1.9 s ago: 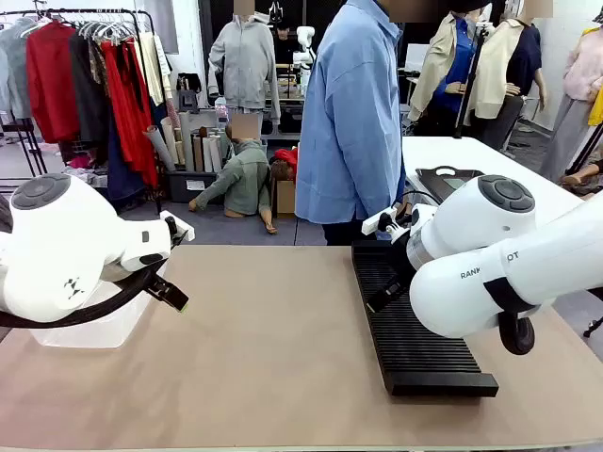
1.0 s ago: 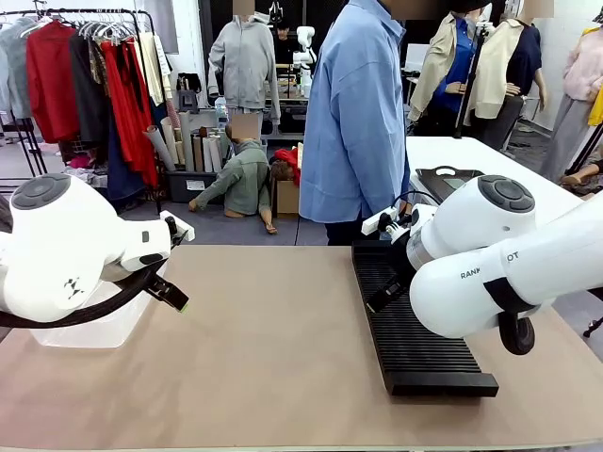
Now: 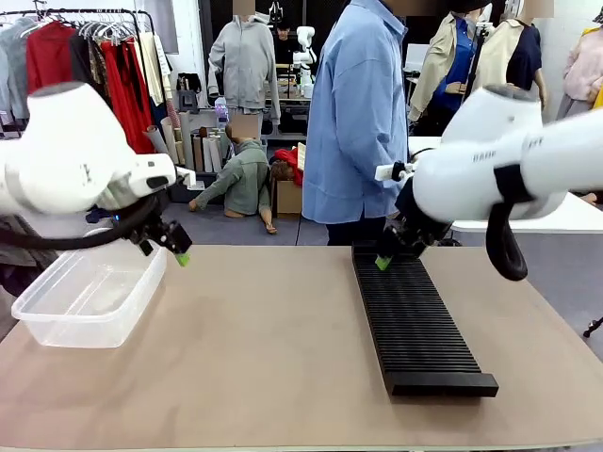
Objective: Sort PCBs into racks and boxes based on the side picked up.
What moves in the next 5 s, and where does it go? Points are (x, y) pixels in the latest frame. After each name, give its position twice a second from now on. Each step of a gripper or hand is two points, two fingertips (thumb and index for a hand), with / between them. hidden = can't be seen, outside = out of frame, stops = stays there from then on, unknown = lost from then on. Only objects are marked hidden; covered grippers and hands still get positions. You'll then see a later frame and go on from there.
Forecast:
black tray with handles: (460, 187) (460, 187) (434, 169) (360, 179) (289, 191) (269, 203) (274, 216) (276, 220) (276, 221) (272, 221) (270, 223)
green circuit board: hidden hidden (431, 174) (337, 183) (262, 194) (243, 205) (250, 216) (254, 207) (268, 202) (267, 201) (264, 205)
green circuit board: hidden hidden (434, 163) (371, 176) (310, 192) (294, 205) (302, 218) (302, 222) (301, 224) (295, 223) (293, 224)
hand on the left: outside (486, 204)/(481, 212) (421, 182)/(414, 190) (302, 178)/(295, 186) (232, 183)/(223, 191) (253, 194)/(219, 201) (266, 209)/(234, 213) (257, 201)/(266, 196) (267, 190)/(277, 186) (269, 189)/(278, 184) (264, 194)/(274, 187)
hand on the right: outside outside (432, 146)/(438, 145) (387, 163)/(392, 166) (337, 180)/(347, 191) (325, 194)/(334, 206) (333, 206)/(341, 218) (331, 216)/(343, 223) (327, 216)/(341, 225) (320, 214)/(335, 224) (318, 216)/(334, 225)
robot's left gripper: (187, 265)/(154, 255) (194, 227)/(161, 231) (150, 202)/(129, 223) (93, 195)/(88, 221) (77, 200)/(74, 226) stops
robot's right gripper: (413, 255)/(379, 265) (424, 240)/(389, 230) (459, 232)/(433, 209) (489, 226)/(484, 191) (499, 230)/(503, 193) stops

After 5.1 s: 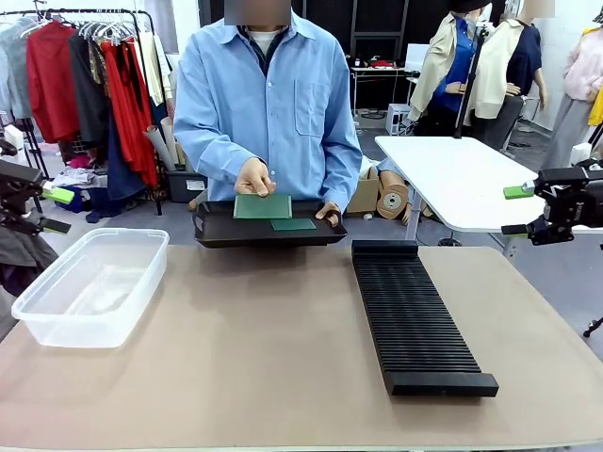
green circuit board: (263, 206) (260, 207) (268, 208) (275, 211) (278, 215) (282, 217) (286, 219) (288, 222) (288, 225) stops
hand on the left: (263, 195)/(273, 188) (261, 195)/(271, 189) (270, 196)/(280, 190) (277, 198)/(286, 192) (280, 202)/(289, 196) (283, 204)/(291, 198) (286, 205)/(294, 200) (288, 208)/(296, 202) (288, 211)/(295, 205) stops
robot's right gripper: (502, 231)/(504, 194) (499, 231)/(502, 195) (470, 225)/(475, 189) (435, 231)/(436, 198) (410, 227)/(412, 195) (381, 229)/(383, 199) (355, 236)/(358, 209) (328, 230)/(331, 203) (306, 231)/(308, 204) (302, 232)/(304, 207) (299, 227)/(299, 215)

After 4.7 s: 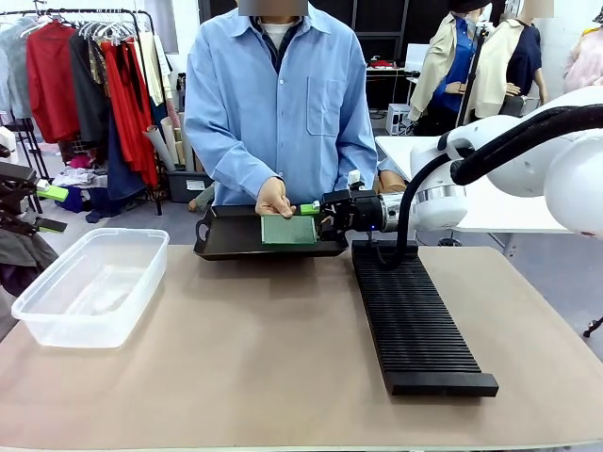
green circuit board: (288, 230) (288, 228) (288, 227) (287, 225) (287, 225) (287, 225) (287, 225) (287, 225) (289, 224) (328, 218) (366, 212)
hand on the left: (288, 216)/(294, 209) (287, 214)/(294, 208) (286, 213)/(293, 207) (285, 211)/(293, 205) (247, 219)/(246, 215) (209, 226)/(200, 225) (201, 226)/(189, 226) (200, 225)/(188, 224) (203, 224)/(189, 224) (204, 222)/(192, 221) (206, 219)/(194, 217)
robot's right gripper: (301, 230)/(301, 210) (299, 224)/(299, 218) (297, 223)/(297, 223) (298, 223)/(298, 222) (298, 223)/(298, 223) (298, 223)/(298, 223) (298, 223)/(298, 223) (298, 223)/(298, 223) (301, 223)/(301, 222) (338, 209)/(338, 208) (383, 210)/(383, 210)

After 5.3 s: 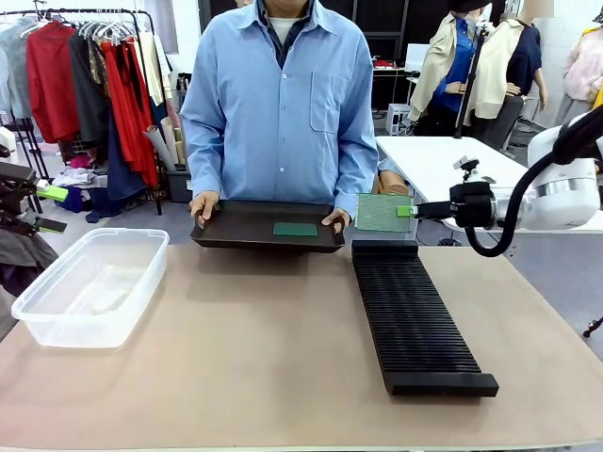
green circuit board: (383, 213) (397, 231) (392, 251) (391, 254) (391, 256) (390, 258) (389, 261) (393, 266) stops
robot's right gripper: (398, 213)/(398, 213) (410, 230)/(410, 230) (404, 251)/(404, 251) (402, 256)/(402, 256) (402, 256)/(402, 256) (402, 258)/(402, 258) (400, 261)/(401, 261) (404, 265)/(404, 265) stops

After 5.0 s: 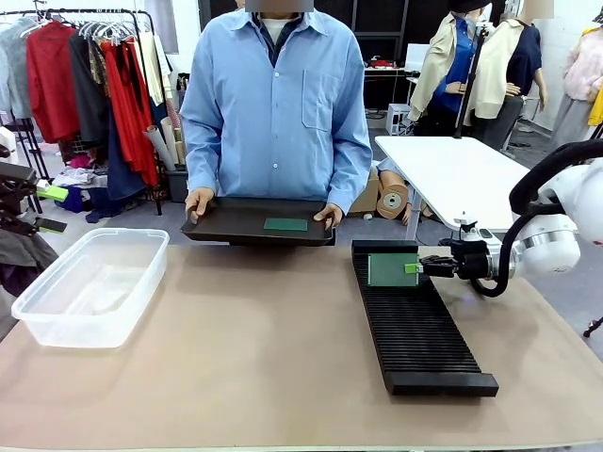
hand on the right: (315, 218)/(329, 226) (314, 218)/(328, 226) (313, 219)/(327, 226) (314, 219)/(329, 226) (316, 219)/(330, 227) (294, 207)/(319, 221) (277, 217)/(308, 233) (281, 216)/(304, 229) (289, 211)/(301, 219) (292, 215)/(287, 206) (291, 211)/(289, 202)
robot's right gripper: (404, 268)/(404, 269) (404, 269)/(404, 269) (404, 270)/(404, 270) (404, 270)/(405, 271) (406, 264)/(412, 269) (409, 259)/(418, 266) (409, 260)/(418, 267) (409, 260)/(418, 267) (409, 260)/(418, 268) (410, 239)/(420, 246) (418, 214)/(429, 216)

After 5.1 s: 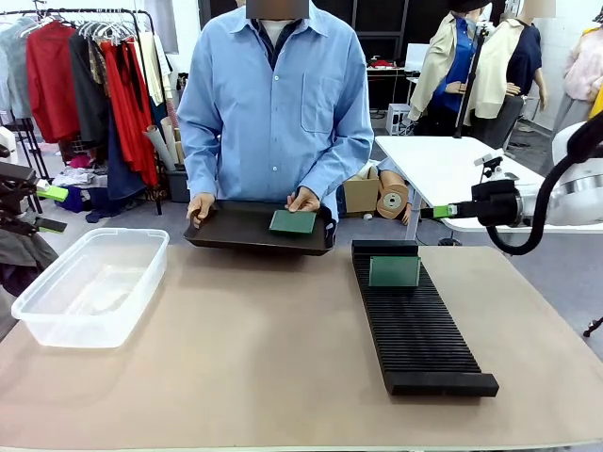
green circuit board: (292, 222) (287, 212) (281, 202) (278, 203) (276, 207) (276, 206) (277, 208) (283, 211) (291, 212) (296, 212) (300, 213)
hand on the right: (290, 210)/(289, 202) (283, 201)/(280, 194) (276, 191)/(271, 186) (273, 192)/(267, 187) (271, 195)/(265, 190) (271, 195)/(264, 190) (272, 196)/(266, 191) (278, 198)/(272, 194) (286, 199)/(279, 195) (291, 199)/(283, 194) (295, 199)/(287, 195)
robot's right gripper: (419, 214)/(432, 212) (434, 231)/(444, 205) (434, 239)/(442, 207) (434, 240)/(442, 208) (434, 240)/(442, 208) (434, 240)/(442, 208) (432, 240)/(440, 208) (411, 237)/(416, 206) (385, 238)/(387, 210) (367, 231)/(369, 205) (345, 228)/(348, 203)

